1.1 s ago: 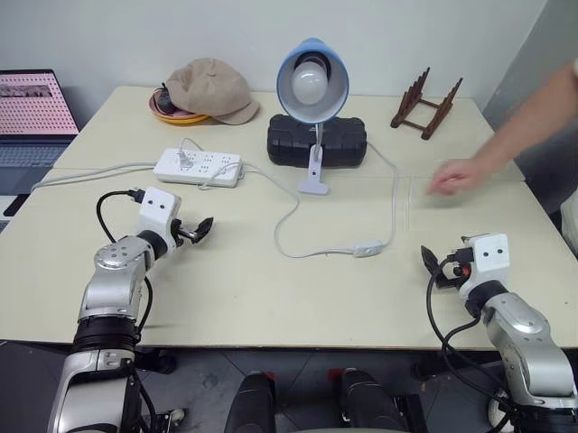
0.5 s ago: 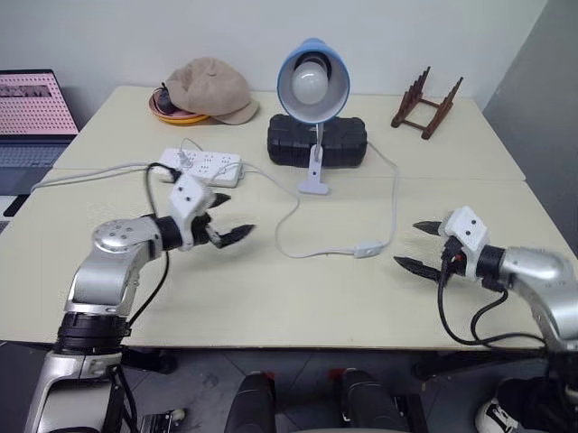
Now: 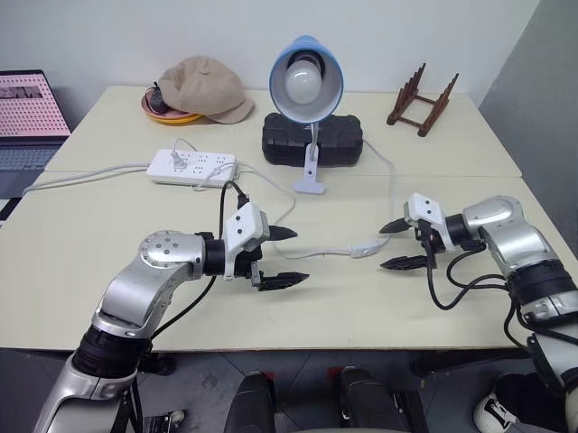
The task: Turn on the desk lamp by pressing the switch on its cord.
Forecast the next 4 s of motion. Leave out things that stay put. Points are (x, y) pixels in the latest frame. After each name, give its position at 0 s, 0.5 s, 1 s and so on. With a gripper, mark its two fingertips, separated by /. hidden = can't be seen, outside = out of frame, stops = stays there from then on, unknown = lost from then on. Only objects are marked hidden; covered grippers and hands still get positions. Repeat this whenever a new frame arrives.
white inline cord switch: (365, 249) (365, 249) (357, 239) (353, 235) (347, 235) (342, 235) (343, 238) (343, 241) (344, 244)
left gripper: (310, 275)/(298, 235) (313, 279)/(301, 237) (317, 281)/(303, 244) (328, 265)/(314, 242) (334, 251)/(326, 238) (340, 236)/(337, 233) (323, 244)/(315, 230) (300, 253)/(288, 226) (278, 262)/(260, 222)
right gripper: (379, 265)/(378, 232) (370, 258)/(370, 239) (365, 247)/(368, 237) (361, 244)/(365, 235) (357, 246)/(362, 237) (352, 248)/(358, 238) (352, 249)/(356, 237) (351, 251)/(354, 235) (350, 253)/(352, 233)

